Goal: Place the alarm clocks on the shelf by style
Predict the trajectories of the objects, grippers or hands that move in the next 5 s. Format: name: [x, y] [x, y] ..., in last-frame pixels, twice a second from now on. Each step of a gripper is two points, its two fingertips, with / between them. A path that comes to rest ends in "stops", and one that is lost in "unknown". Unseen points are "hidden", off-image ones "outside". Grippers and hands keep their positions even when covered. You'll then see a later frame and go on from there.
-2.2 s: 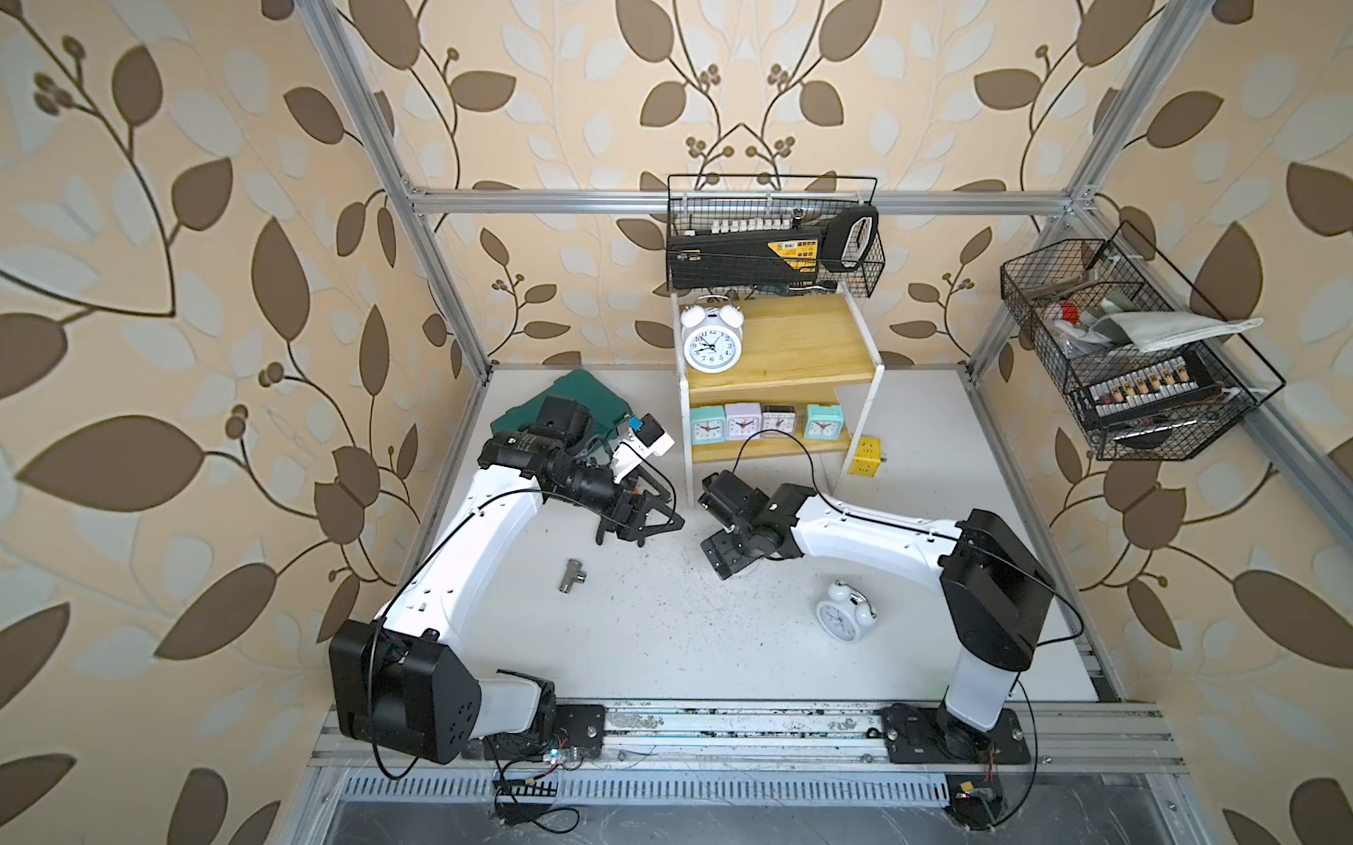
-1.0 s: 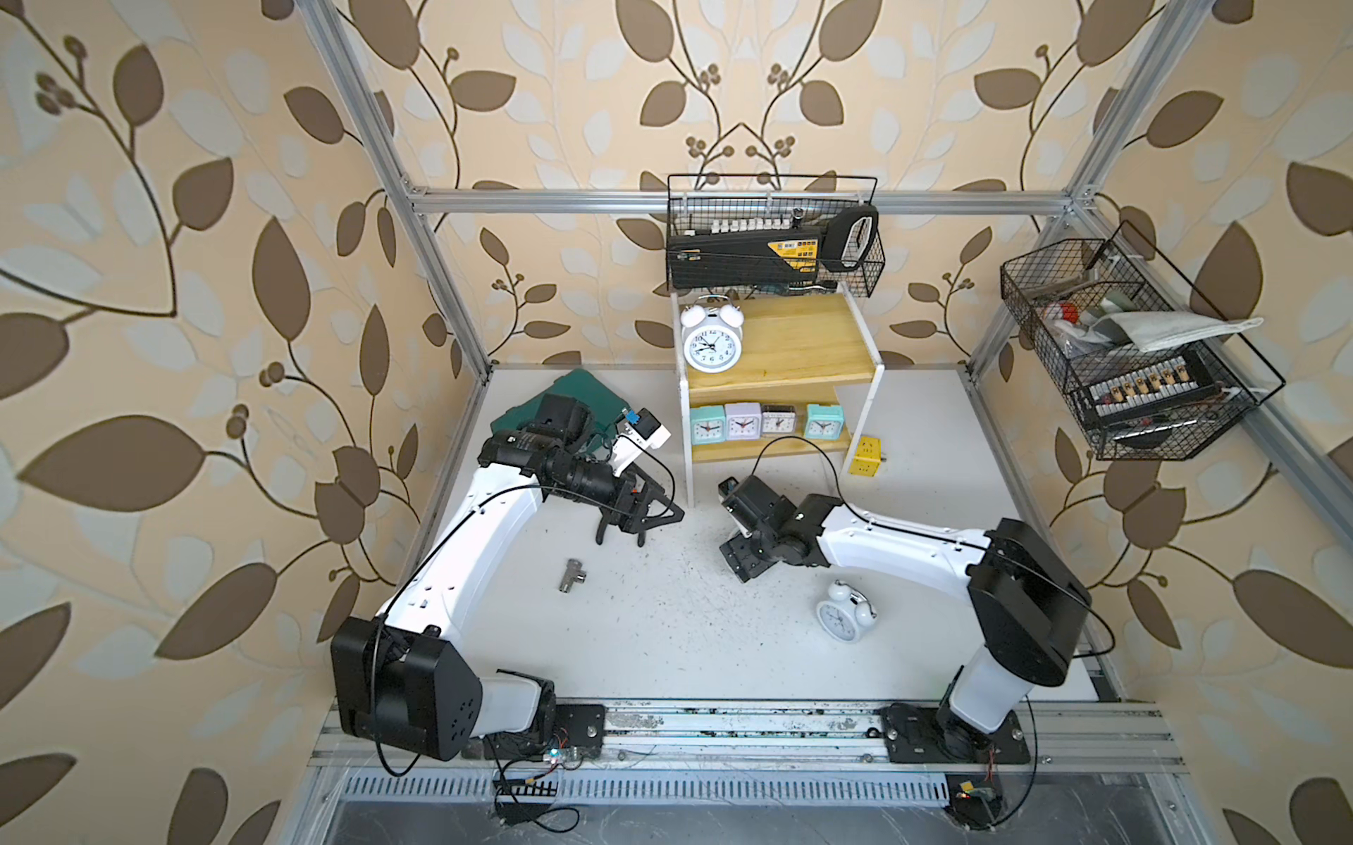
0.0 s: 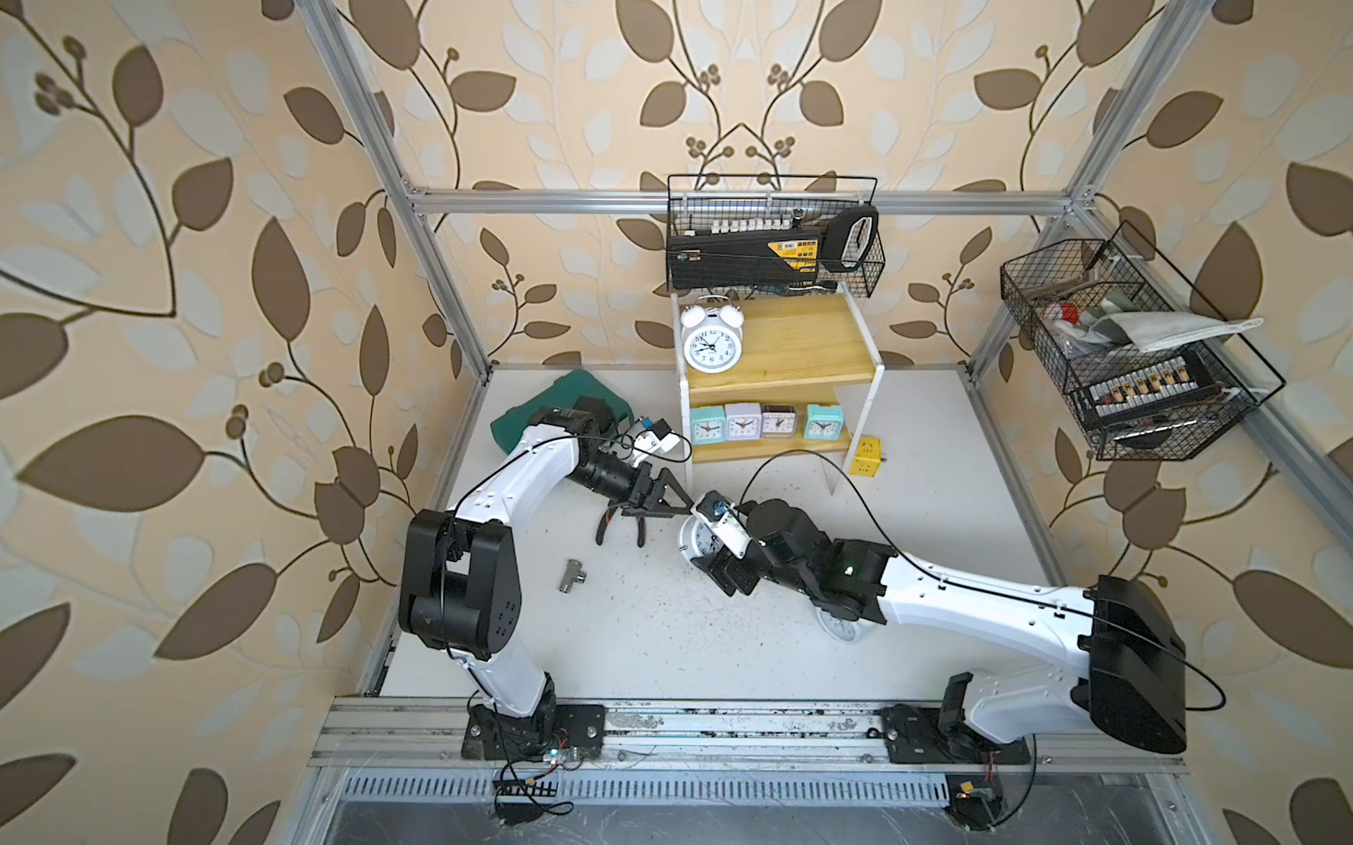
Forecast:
white twin-bell alarm clock: [704, 539] [702, 539] [704, 539] [704, 526] [704, 508] [704, 501] [704, 501] [704, 501] [725, 477] [748, 441] [774, 382]
robot's left gripper: [674, 514]/[694, 511] [691, 532]/[707, 531] [693, 534]/[704, 535] [686, 518]/[695, 524] [685, 505]/[690, 514] [685, 499]/[688, 507] [687, 502]/[688, 509] [687, 501]/[688, 509] [685, 504]/[685, 517] [677, 508]/[680, 528] [675, 510]/[679, 531]
robot's right gripper: [696, 558]/[724, 517] [694, 556]/[723, 516] [694, 557]/[723, 516] [703, 544]/[742, 505] [729, 520]/[742, 518] [723, 515]/[722, 513] [719, 521]/[718, 517] [715, 520]/[715, 517] [732, 508]/[735, 501] [773, 454]/[777, 439] [813, 381]/[817, 365]

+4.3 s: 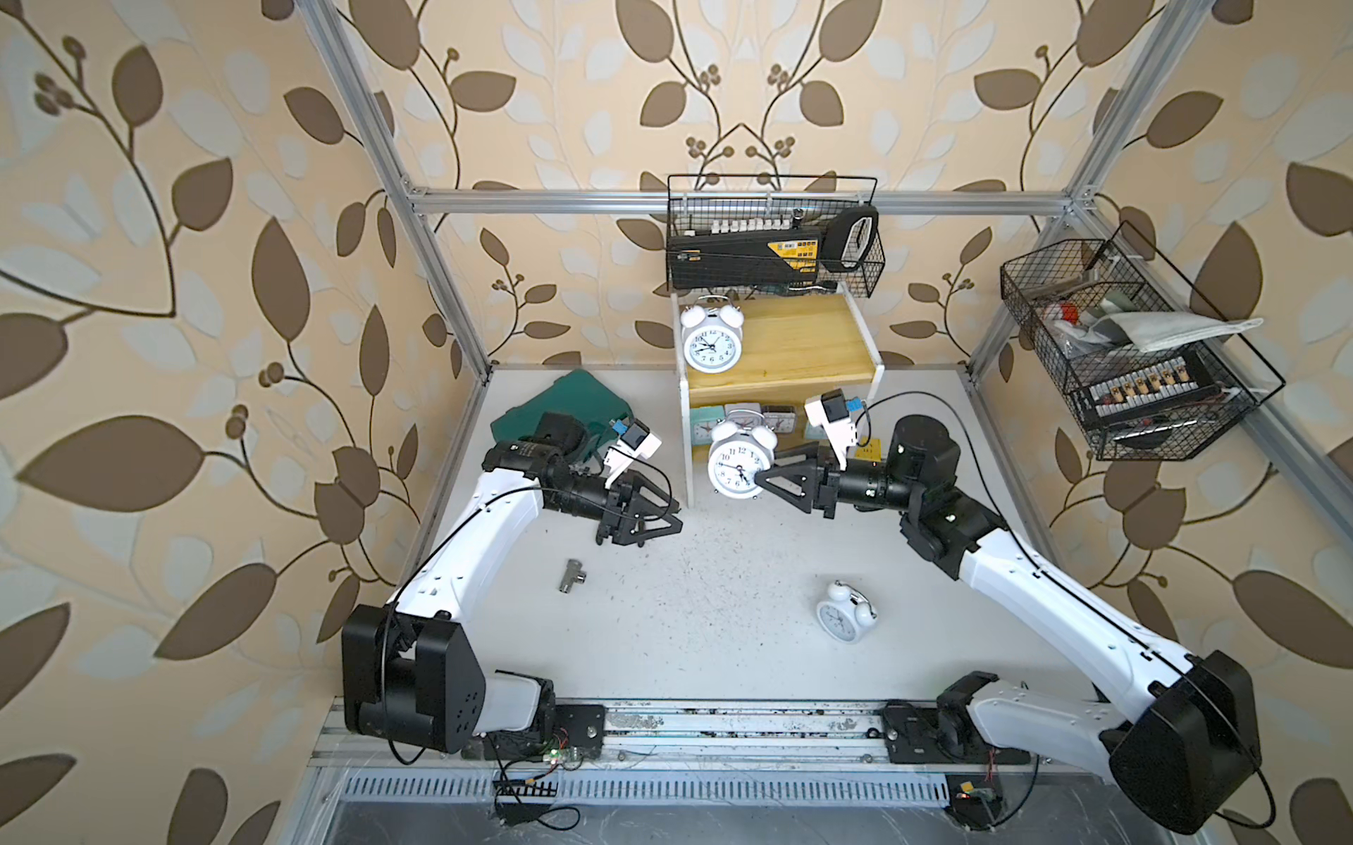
white twin-bell alarm clock: [740, 461] [765, 401] [791, 342] [783, 333] [779, 333] stops
robot's right gripper: [757, 476]/[762, 463] [804, 403]/[808, 388] [810, 355]/[815, 339] [802, 338]/[806, 325] [797, 344]/[801, 331] [795, 346]/[802, 326] [797, 345]/[808, 321] [807, 346]/[824, 319] [808, 358]/[821, 341] [793, 363]/[802, 352] [798, 369]/[818, 353]

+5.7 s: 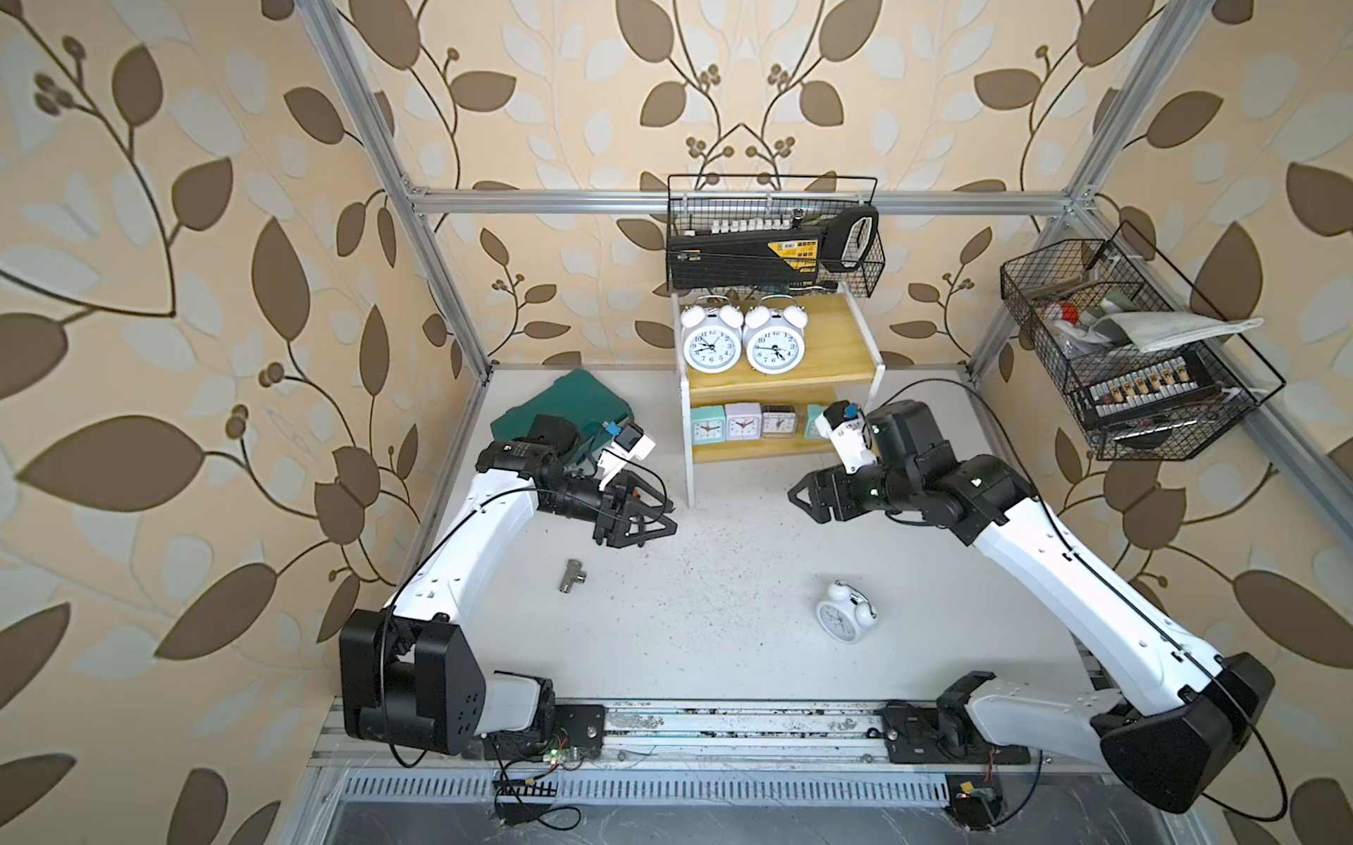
white twin-bell alarm clock: [846, 613] [846, 613] [846, 613] [841, 615] [808, 604] [742, 594] [721, 583] [721, 581] [711, 547] [704, 518] [704, 513]
robot's left gripper: [672, 507]/[675, 528] [672, 507]/[675, 528] [672, 505]/[676, 525] [670, 505]/[678, 521] [682, 521]/[691, 538] [697, 547]/[703, 567] [702, 563]/[704, 582] [703, 569]/[702, 581] [694, 542]/[694, 551] [683, 513]/[683, 519] [683, 513]/[683, 518]
robot's right gripper: [791, 496]/[830, 484] [814, 585]/[865, 570] [824, 613]/[869, 602] [826, 615]/[853, 607] [799, 603]/[821, 592] [742, 589]/[754, 577] [725, 575]/[732, 564] [724, 574]/[730, 563] [735, 569]/[749, 550] [732, 543]/[746, 535] [718, 532]/[731, 529]

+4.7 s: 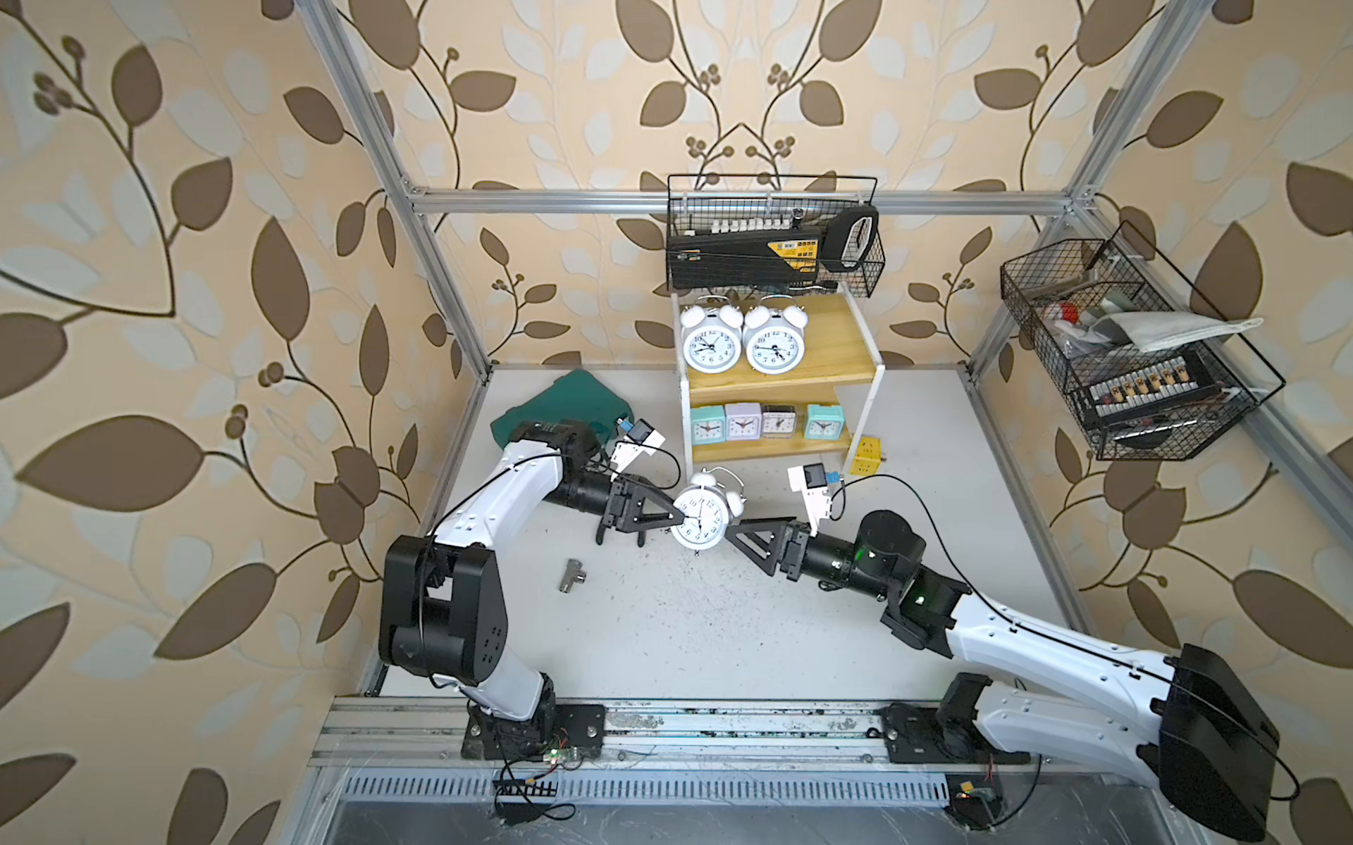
white twin-bell alarm clock: [704, 513] [704, 513] [704, 513] [718, 502] [759, 459] [807, 398] [842, 365] [857, 415] [863, 595] [865, 627] [865, 627]
robot's right gripper: [727, 532]/[740, 527] [715, 532]/[727, 529] [710, 531]/[718, 528] [719, 531]/[729, 524] [785, 470]/[793, 455] [838, 405]/[844, 386] [863, 368]/[868, 347] [861, 343]/[867, 325] [873, 328]/[878, 316] [877, 376]/[895, 367] [821, 502]/[861, 499]

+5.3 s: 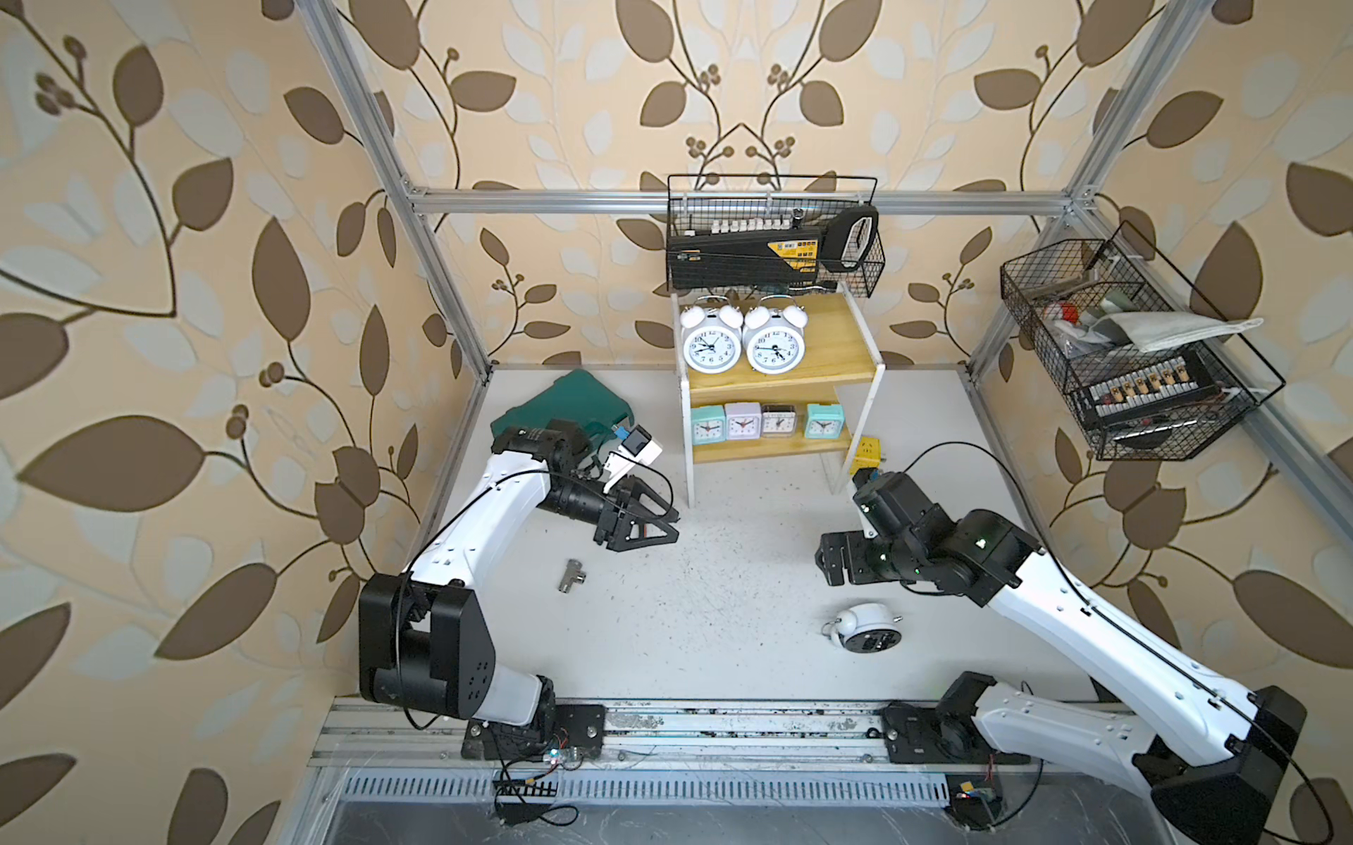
white twin-bell alarm clock: [865, 627] [865, 627] [865, 627] [868, 627] [860, 609] [811, 591] [764, 598] [729, 608] [722, 607] stops
robot's left gripper: [677, 517]/[676, 536] [677, 517]/[676, 537] [677, 517]/[676, 537] [677, 518]/[676, 537] [677, 518]/[676, 537] [677, 520]/[680, 541] [693, 547]/[694, 577] [703, 561]/[703, 588] [711, 572]/[706, 591] stops
robot's right gripper: [819, 559]/[877, 554] [842, 580]/[904, 607] [848, 600]/[893, 646] [859, 610]/[883, 638] [850, 593]/[876, 612] [789, 582]/[814, 573] [755, 606]/[767, 587] [734, 608]/[737, 591] [730, 601]/[730, 587] [731, 597]/[729, 585] [733, 587]/[730, 575]

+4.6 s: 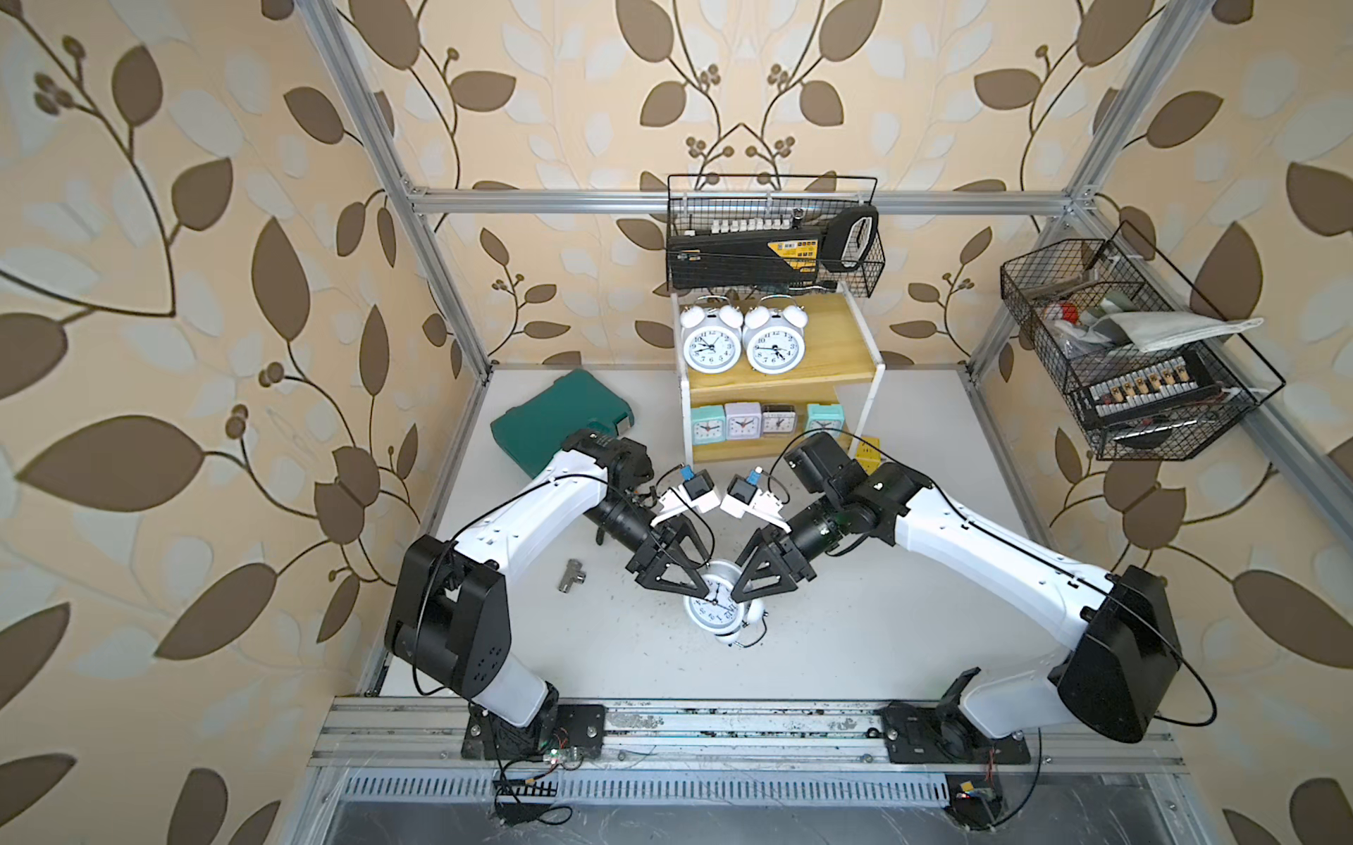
white twin-bell alarm clock: [721, 602] [723, 598] [717, 568] [716, 498] [723, 437] [746, 416] [748, 416] [748, 418] [748, 420] [763, 410] [767, 463]
robot's left gripper: [714, 573]/[706, 596] [714, 577]/[708, 593] [703, 547]/[701, 559] [696, 486]/[696, 496] [702, 428]/[705, 431] [721, 410]/[726, 404] [727, 413]/[731, 405] [729, 415]/[732, 407] [728, 417]/[731, 412] [719, 441]/[727, 447] [714, 458]/[718, 476]
robot's right gripper: [732, 593]/[730, 581] [734, 587]/[731, 576] [741, 570]/[745, 541] [747, 509]/[765, 493] [748, 491]/[763, 488] [741, 468]/[745, 472] [741, 450]/[740, 454] [740, 443]/[740, 448] [739, 438]/[739, 441] [760, 432]/[760, 432] [776, 487]/[778, 477]

